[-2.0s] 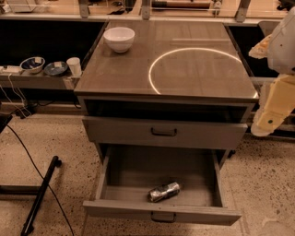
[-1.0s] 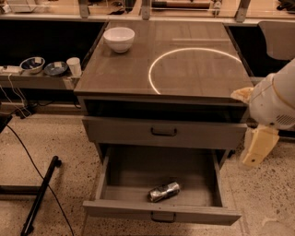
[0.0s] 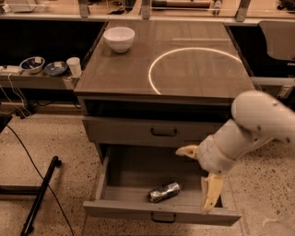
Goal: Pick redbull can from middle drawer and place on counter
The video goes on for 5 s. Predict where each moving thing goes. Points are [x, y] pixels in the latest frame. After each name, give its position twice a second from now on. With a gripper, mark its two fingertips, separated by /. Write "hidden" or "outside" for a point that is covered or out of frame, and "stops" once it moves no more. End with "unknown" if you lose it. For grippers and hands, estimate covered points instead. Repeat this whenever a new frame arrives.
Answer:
robot gripper with yellow fingers: [176, 152]/[205, 212] [171, 166]/[200, 225] [172, 164]/[194, 219] [174, 163]/[185, 210] [172, 168]/[180, 202] [170, 172]/[175, 194] [168, 177]/[171, 190] [163, 176]/[167, 197] [160, 178]/[165, 201] [159, 182]/[162, 199] [158, 184]/[161, 198]

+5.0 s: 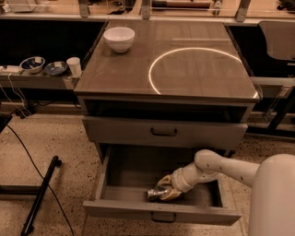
silver and blue Red Bull can: [162, 191] [167, 190] [169, 185] [197, 160] [225, 134] [238, 105] [219, 71] [200, 70] [180, 68] [166, 68] [166, 68]
robot gripper with yellow fingers: [158, 184]/[161, 198] [163, 181]/[167, 198] [166, 175]/[171, 196] [194, 149]/[199, 171] [223, 122]/[227, 146] [236, 93]/[239, 116] [218, 60]/[220, 80] [198, 61]/[198, 77] [177, 61]/[176, 74] [166, 59]/[162, 74] [171, 54]/[164, 78]

